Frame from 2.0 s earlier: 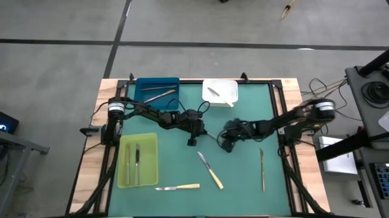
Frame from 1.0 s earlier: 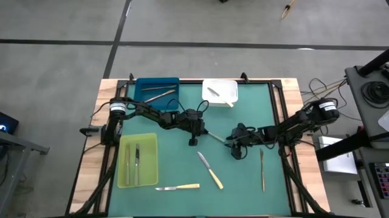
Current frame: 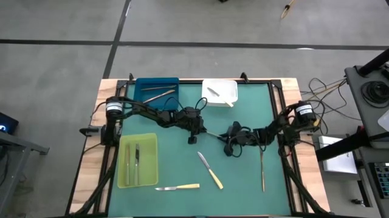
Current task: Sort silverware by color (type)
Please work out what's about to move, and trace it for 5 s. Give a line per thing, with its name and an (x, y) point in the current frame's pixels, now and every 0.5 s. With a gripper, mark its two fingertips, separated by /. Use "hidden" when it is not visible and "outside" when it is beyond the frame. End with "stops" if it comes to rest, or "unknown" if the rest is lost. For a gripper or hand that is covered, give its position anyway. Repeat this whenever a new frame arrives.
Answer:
silver table knife: (205, 131) (205, 130) (204, 129) (201, 129) (197, 128) (196, 128) (195, 128) (195, 128) (190, 125) (182, 120) (174, 115)
robot's left gripper: (207, 132)/(207, 132) (206, 120)/(206, 121) (192, 110)/(192, 112) (176, 103)/(176, 104) (149, 92)/(149, 93) (155, 106)/(155, 108) (165, 120)/(164, 124) (180, 115)/(177, 127) (185, 122)/(183, 128) (185, 122)/(184, 123) (180, 116)/(180, 117)
robot's right gripper: (222, 140)/(223, 139) (220, 139)/(220, 138) (215, 135)/(216, 135) (208, 128)/(208, 127) (198, 127)/(198, 126) (193, 126)/(194, 125) (188, 126)/(188, 124) (188, 126)/(188, 125) (188, 127)/(188, 125) (186, 126)/(187, 122) (188, 125)/(190, 115)

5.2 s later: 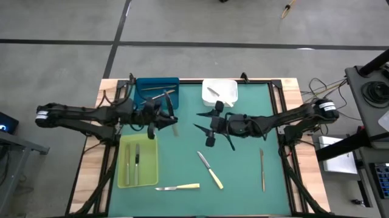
silver table knife: (171, 113) (158, 131) (146, 149) (146, 153) (146, 159) (146, 163) stops
robot's left gripper: (177, 120)/(177, 121) (160, 156)/(160, 156) (148, 156)/(148, 156) (149, 161)/(150, 161) (148, 166)/(148, 166) (147, 167)/(148, 167) (148, 167)/(149, 167) (148, 167)/(151, 168) (151, 159)/(152, 159) (150, 153)/(150, 153) (153, 148)/(153, 148)
robot's right gripper: (194, 123)/(196, 114) (199, 125)/(201, 116) (198, 121)/(200, 112) (200, 114)/(202, 105) stops

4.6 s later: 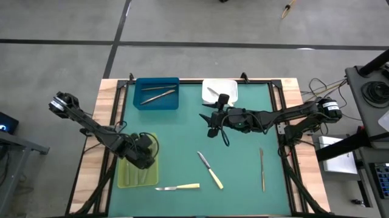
robot's right gripper: (200, 114)/(202, 105) (200, 114)/(202, 105) (200, 113)/(202, 104) (200, 112)/(203, 104) (200, 112)/(203, 104) (200, 112)/(203, 104) (200, 112)/(203, 104) (200, 112)/(203, 104) (200, 113)/(203, 104) (197, 119)/(199, 110) (177, 130)/(177, 125)

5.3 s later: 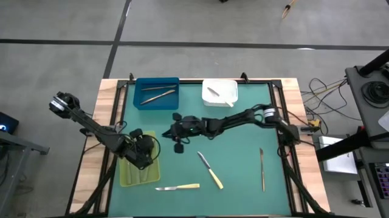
robot's left gripper: (154, 147)/(154, 147) (155, 148)/(155, 148) (154, 149)/(154, 149) (152, 149)/(152, 149) (151, 149)/(151, 149) (155, 150)/(155, 150) (162, 144)/(162, 144) (166, 149)/(166, 149) (174, 119)/(174, 119) (174, 115)/(174, 115) (174, 115)/(174, 115)
robot's right gripper: (163, 134)/(163, 133) (153, 136)/(153, 136) (154, 138)/(154, 138) (155, 138)/(155, 138) (155, 138)/(155, 138) (158, 137)/(158, 136) (183, 136)/(183, 136) (213, 156)/(213, 156) (220, 168)/(220, 168) (210, 171)/(214, 168) (210, 173)/(215, 169)

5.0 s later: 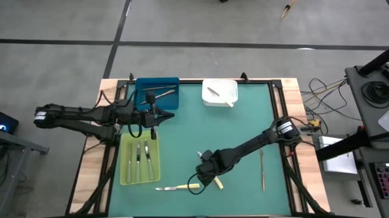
cream-handled knife: (210, 170) (210, 170) (211, 170) (210, 167) (207, 160) (208, 140) (218, 108) (227, 90) (227, 92) (225, 91) (223, 92)
robot's right gripper: (210, 173)/(215, 169) (209, 174)/(212, 170) (211, 173)/(213, 170) (212, 171)/(213, 170) (208, 162)/(209, 161) (209, 142)/(210, 141) (218, 110)/(219, 109) (230, 93)/(230, 91) (231, 95)/(231, 94) (228, 93)/(229, 92) (224, 96)/(224, 95)

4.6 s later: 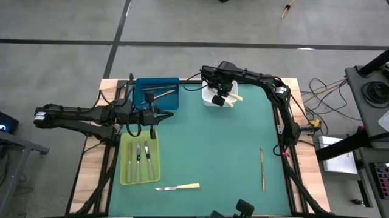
robot's left gripper: (173, 114)/(173, 114) (173, 114)/(173, 114) (173, 114)/(173, 114) (173, 114)/(173, 114) (177, 116)/(177, 116) (190, 144)/(190, 144) (210, 163)/(210, 163) (207, 172)/(207, 172) (191, 181)/(191, 181) (194, 179)/(194, 180) (196, 174)/(196, 174)
robot's right gripper: (226, 94)/(227, 93) (224, 97)/(224, 96) (223, 97)/(224, 95) (222, 96)/(224, 92) (211, 95)/(213, 91) (212, 133)/(212, 130) (230, 162)/(230, 159) (243, 172)/(243, 169) (241, 169)/(241, 166) (240, 167)/(240, 164) (243, 172)/(243, 169)

